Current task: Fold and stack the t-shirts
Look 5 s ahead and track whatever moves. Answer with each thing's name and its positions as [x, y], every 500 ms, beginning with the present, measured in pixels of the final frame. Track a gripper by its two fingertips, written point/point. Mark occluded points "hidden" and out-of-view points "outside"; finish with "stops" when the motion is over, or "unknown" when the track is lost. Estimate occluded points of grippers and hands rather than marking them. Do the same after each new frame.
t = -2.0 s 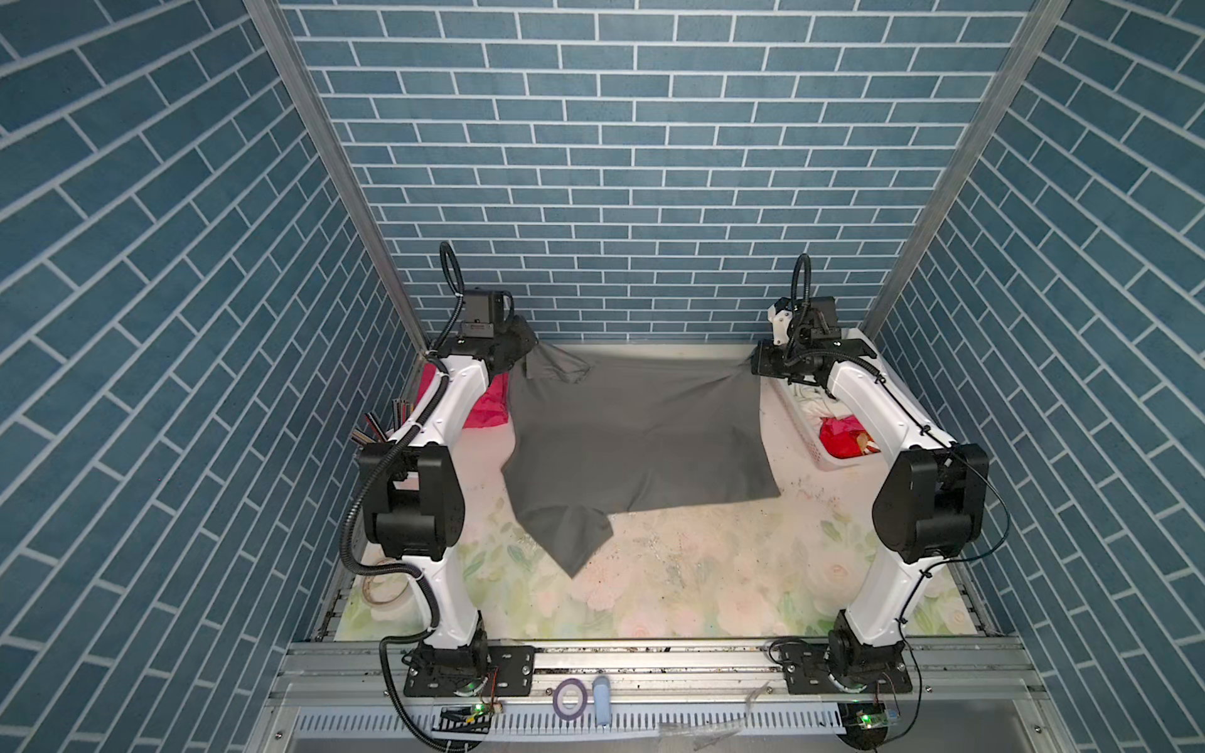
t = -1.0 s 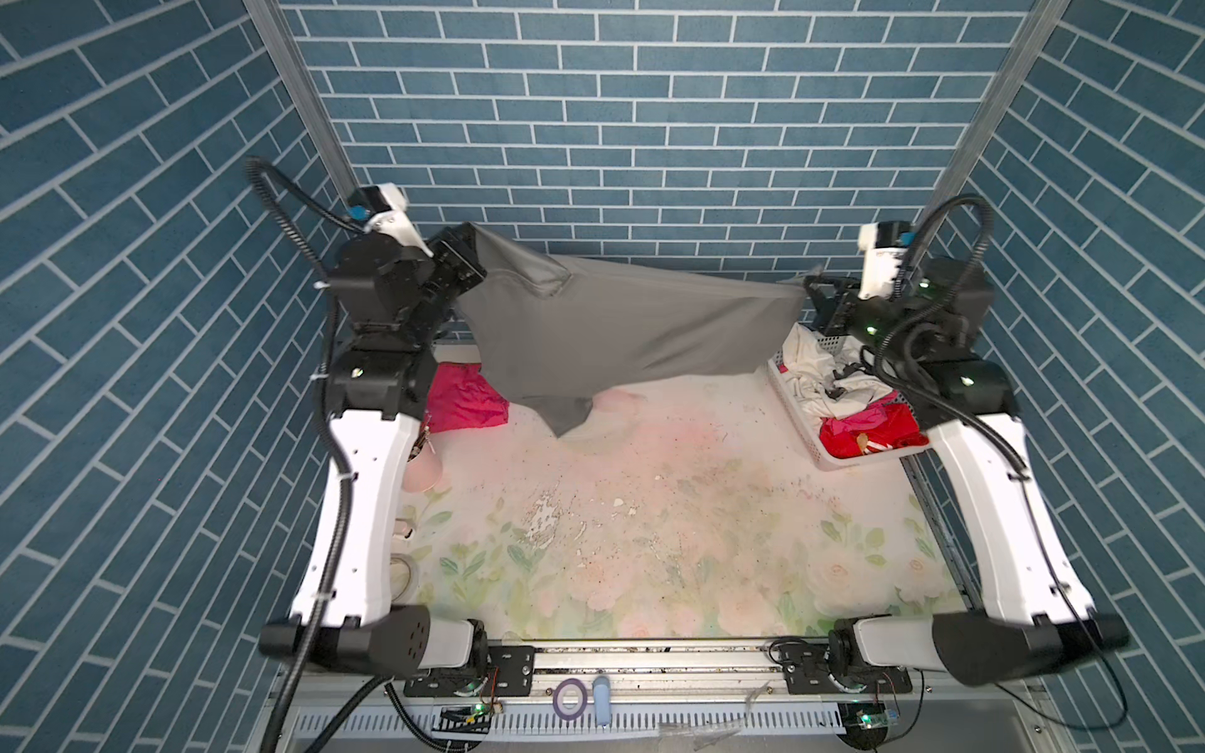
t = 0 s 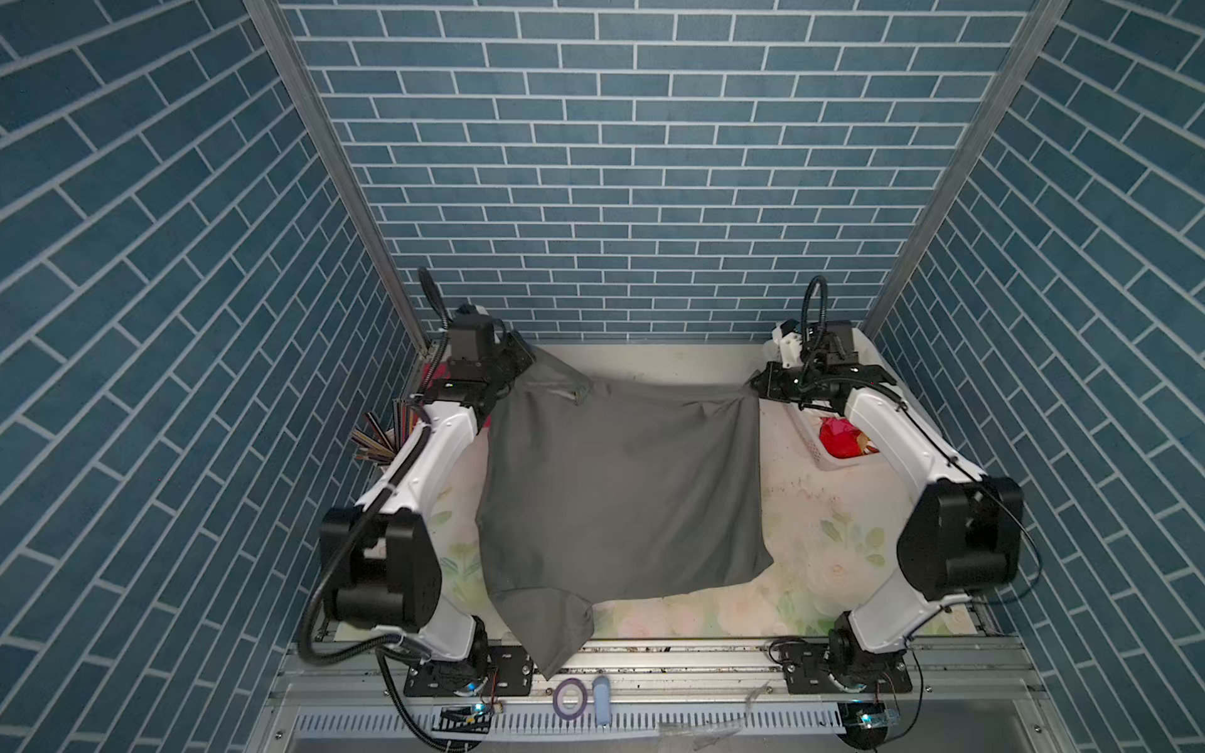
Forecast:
robot's left gripper: [525, 342]/[525, 342] [552, 370]/[552, 370] [548, 370]/[548, 370] [529, 368]/[529, 368] [533, 371]/[533, 371] [534, 371]/[534, 371] [534, 369]/[534, 369] [523, 358]/[523, 358] [520, 372]/[520, 372] [505, 388]/[505, 388] [517, 424]/[517, 424]
robot's right gripper: [753, 380]/[754, 380] [732, 401]/[732, 401] [741, 391]/[741, 391] [734, 393]/[742, 396] [727, 395]/[740, 401] [722, 386]/[737, 398] [730, 389]/[730, 389] [730, 382]/[730, 382] [723, 395]/[723, 395] [728, 413]/[728, 413] [732, 433]/[732, 433]

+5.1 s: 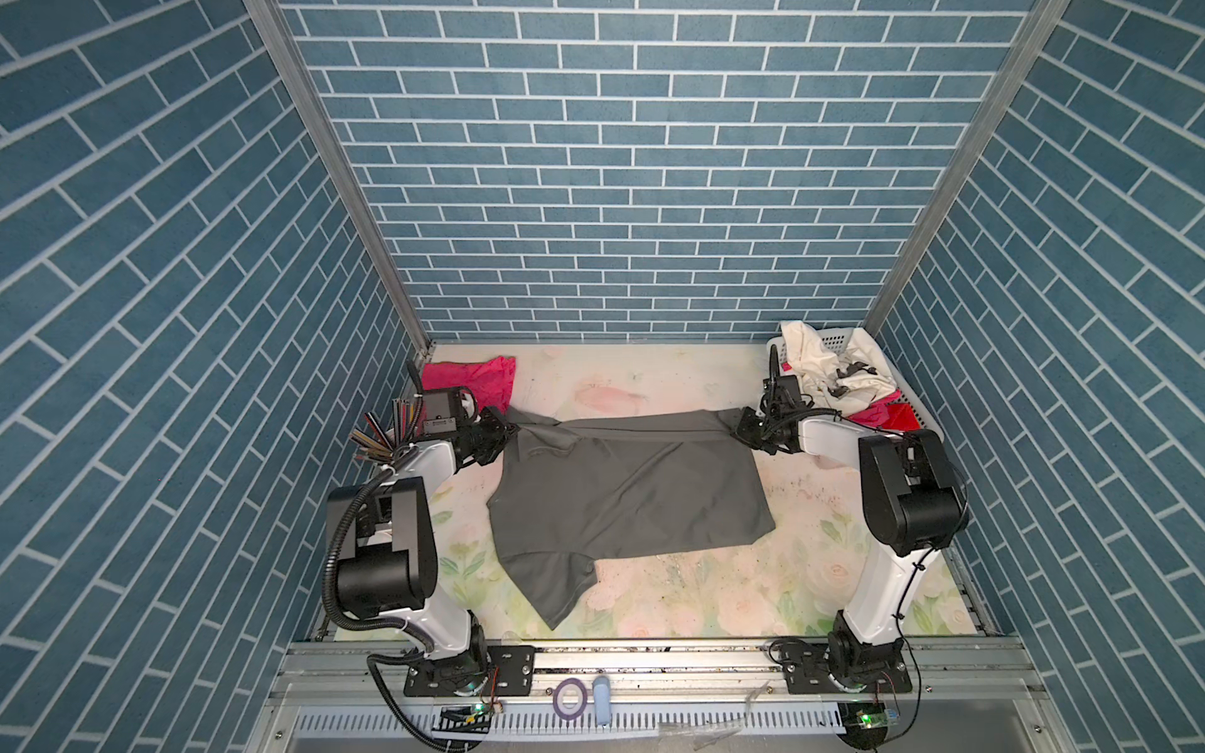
robot's left gripper: [517, 427]/[517, 427] [515, 436]/[515, 436] [515, 456]/[517, 452] [493, 414]/[517, 388] [548, 438]/[570, 413] [547, 430]/[567, 405] [520, 412]/[545, 389] [535, 419]/[557, 394] [531, 436]/[550, 410] stops
robot's right gripper: [735, 431]/[735, 431] [739, 433]/[739, 433] [729, 437]/[741, 443] [723, 385]/[750, 397] [702, 409]/[726, 422] [715, 393]/[739, 406] [709, 390]/[737, 401] [626, 422]/[655, 430] [565, 457]/[590, 465] [562, 463]/[574, 466] [577, 468]/[578, 468]

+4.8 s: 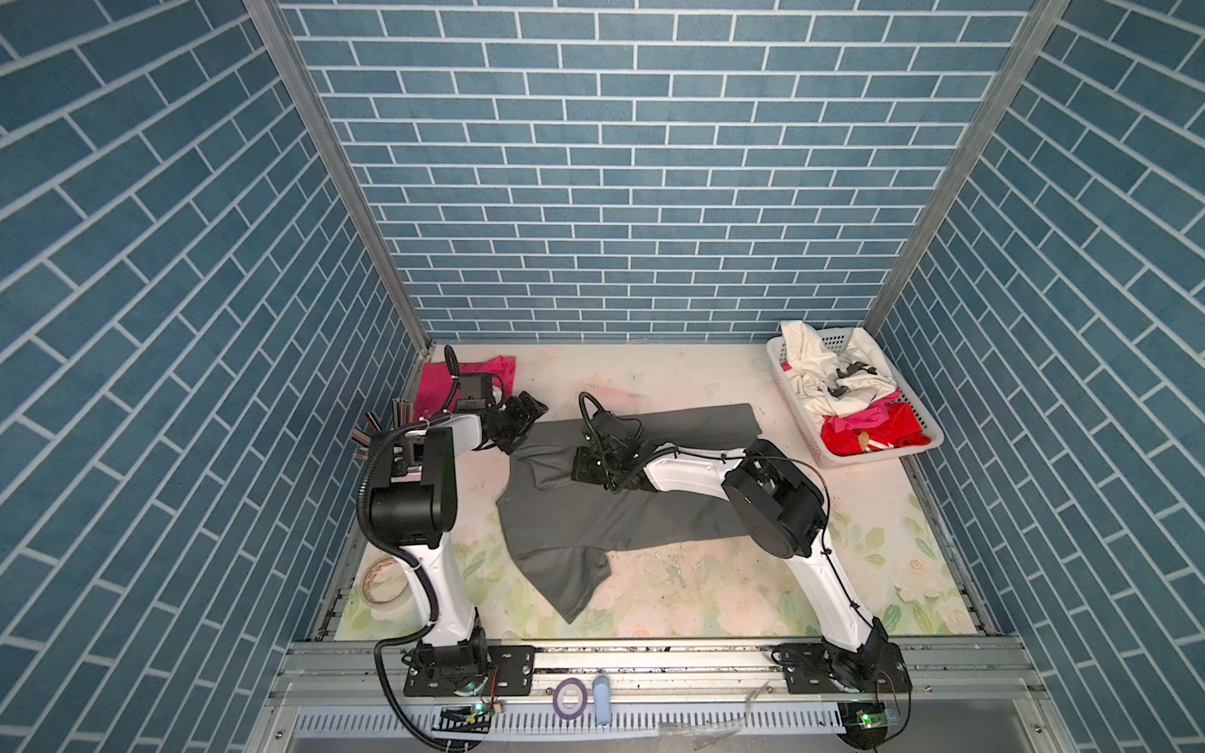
robot's left gripper: [526, 434]/[545, 408] [526, 434]/[545, 408] [527, 425]/[547, 399] [559, 458]/[580, 433] [572, 456]/[595, 434] [565, 450]/[593, 431] [555, 430]/[591, 419] [575, 492]/[607, 475] [615, 495]/[645, 478] [614, 507]/[644, 490] [615, 505]/[645, 489]
robot's right gripper: [572, 468]/[573, 469] [574, 467]/[588, 468] [616, 424]/[648, 430] [667, 413]/[695, 423] [712, 416]/[739, 428] [715, 416]/[744, 427] [737, 457]/[771, 473] [724, 519]/[752, 547] [728, 503]/[741, 538] [780, 485]/[782, 522] [769, 478]/[779, 508]

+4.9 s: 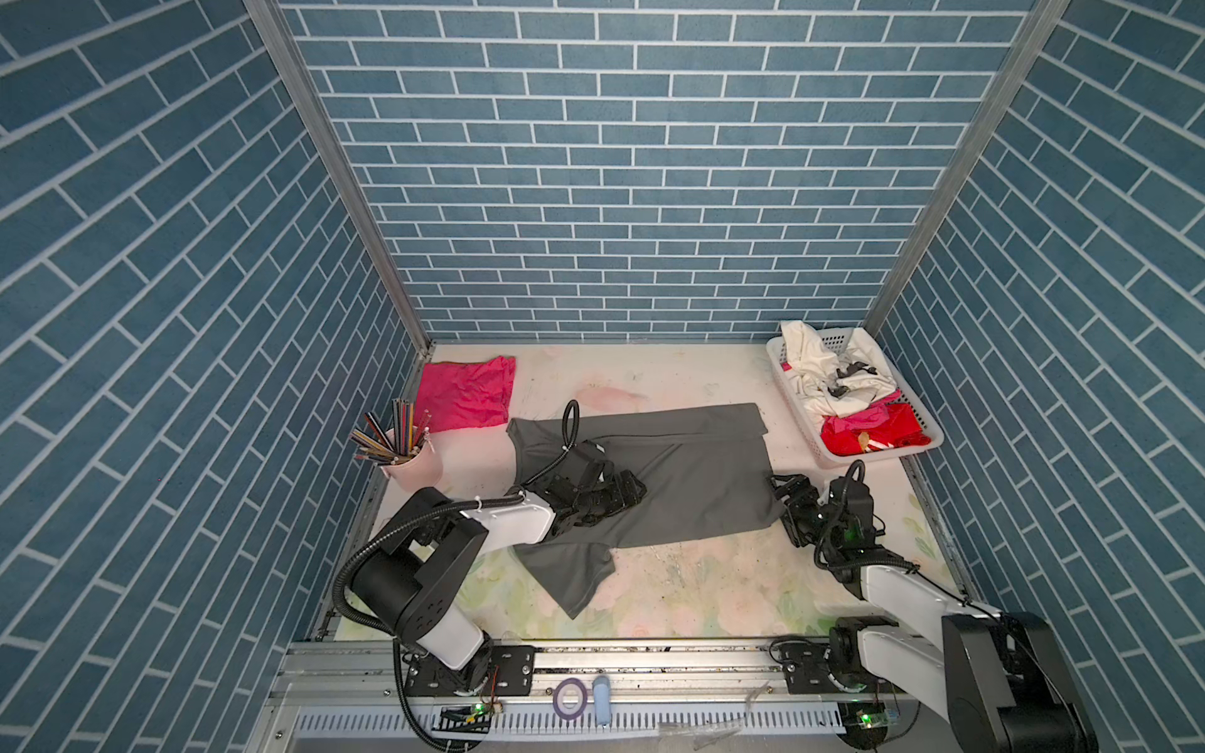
robot's left gripper: [615, 505]/[645, 489] [615, 504]/[645, 489] [615, 502]/[646, 488] [660, 495]/[692, 486] [670, 511]/[701, 501] [669, 510]/[700, 501] [667, 509]/[698, 500] [663, 508]/[695, 499] [661, 507]/[693, 498] stops
robot's right gripper: [770, 478]/[778, 509] [769, 499]/[773, 504] [770, 491]/[784, 501] [776, 509]/[781, 512] [774, 489]/[786, 494] [768, 506]/[796, 521] [773, 521]/[789, 539] [773, 516]/[784, 538] [758, 521]/[766, 549] [764, 515]/[766, 537] [780, 523]/[781, 527]

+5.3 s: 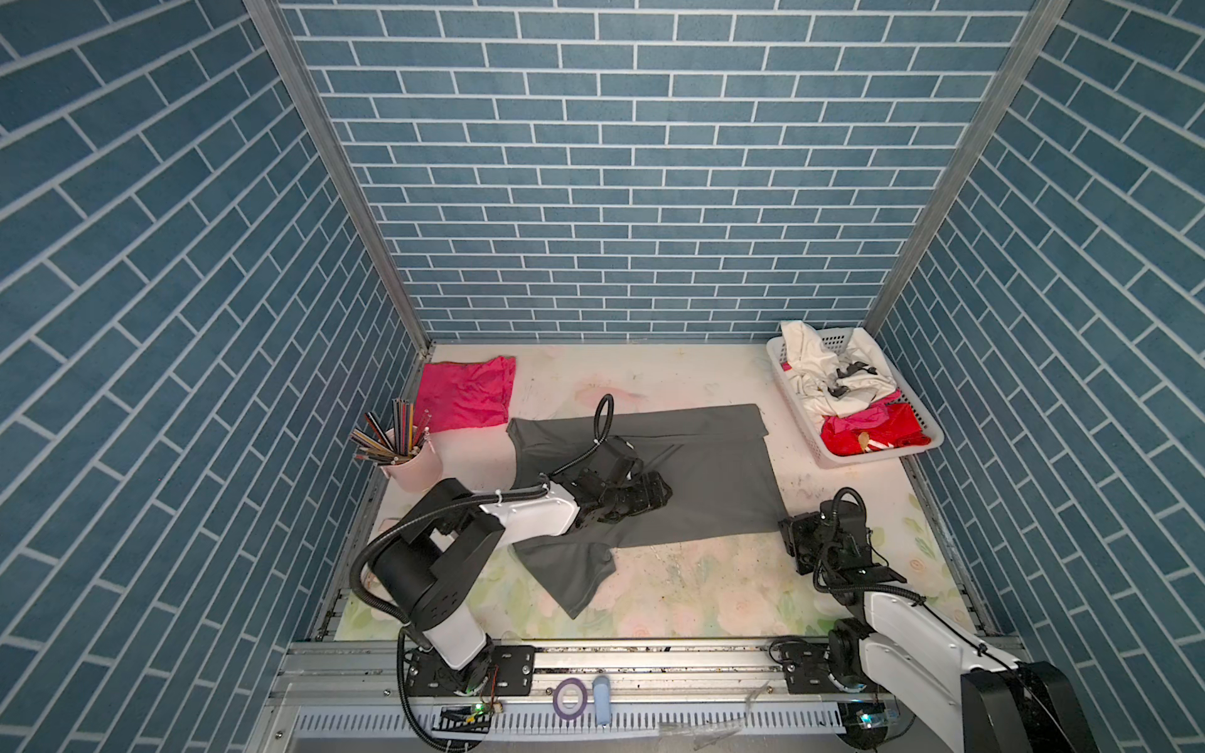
grey t-shirt: [635, 488] [635, 488] [635, 488] [635, 488] [635, 485] [638, 475] [644, 472] [651, 471] [649, 465] stops
robot's left gripper: [639, 504]/[671, 492] [554, 497]/[587, 473] [536, 584]/[557, 553] [546, 582]/[548, 579] [550, 548]/[550, 548] [549, 514]/[549, 514] [551, 482]/[551, 482] [543, 492]/[543, 492] [541, 491]/[541, 491] [539, 460]/[539, 460] [541, 456]/[541, 456]
robot's right gripper: [782, 525]/[782, 525] [783, 521]/[783, 521] [772, 512]/[772, 512] [772, 511]/[772, 511] [774, 504]/[774, 504] [781, 493]/[781, 493] [779, 484]/[779, 484] [791, 527]/[791, 528] [790, 496]/[790, 496] [777, 469]/[778, 469] [767, 465]/[771, 467]

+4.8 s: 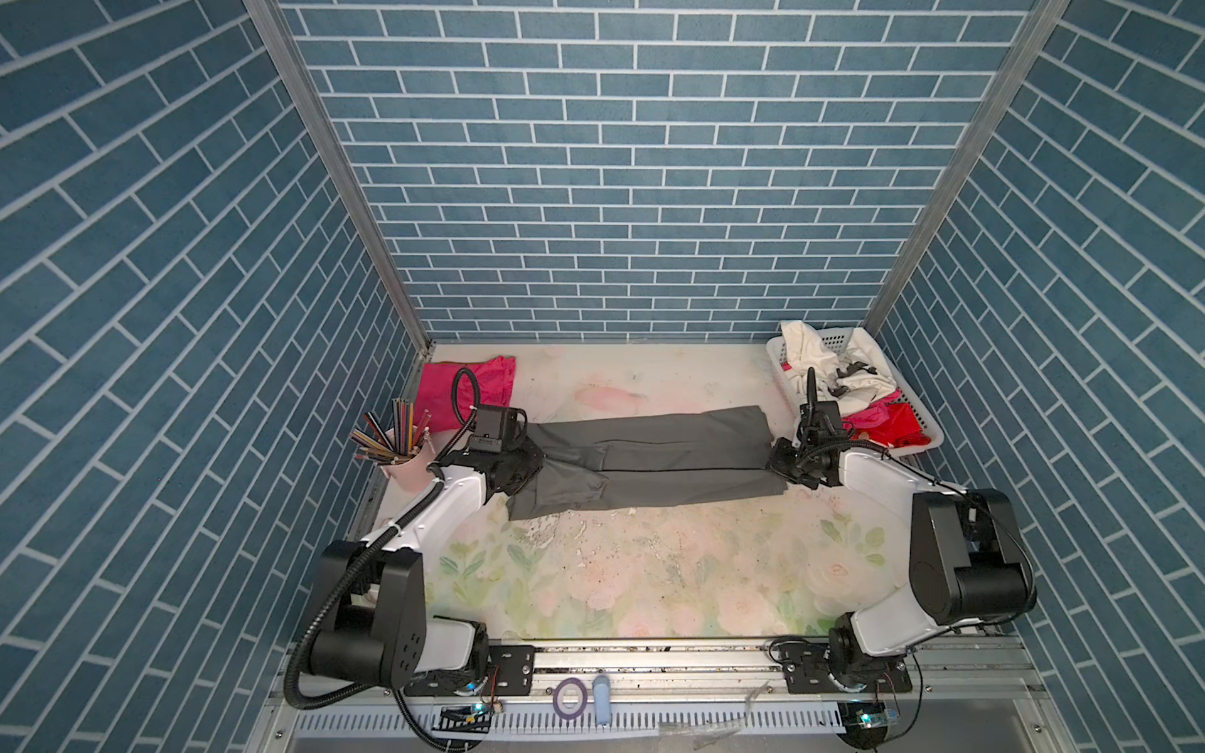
robot's left gripper: [540, 460]/[540, 460] [541, 457]/[541, 457] [540, 453]/[540, 453] [542, 452]/[542, 452] [538, 452]/[538, 452] [535, 462]/[535, 462] [530, 470]/[550, 449] [518, 461]/[544, 436] [509, 473]/[530, 445] [519, 491]/[535, 461] [525, 505]/[538, 473]
robot's right gripper: [773, 465]/[773, 465] [758, 455]/[775, 464] [772, 477]/[790, 487] [775, 485]/[784, 490] [780, 492]/[780, 492] [786, 495]/[786, 495] [778, 488]/[796, 497] [703, 446]/[734, 457] [590, 479]/[618, 494] [575, 481]/[598, 502] [565, 475]/[585, 498]

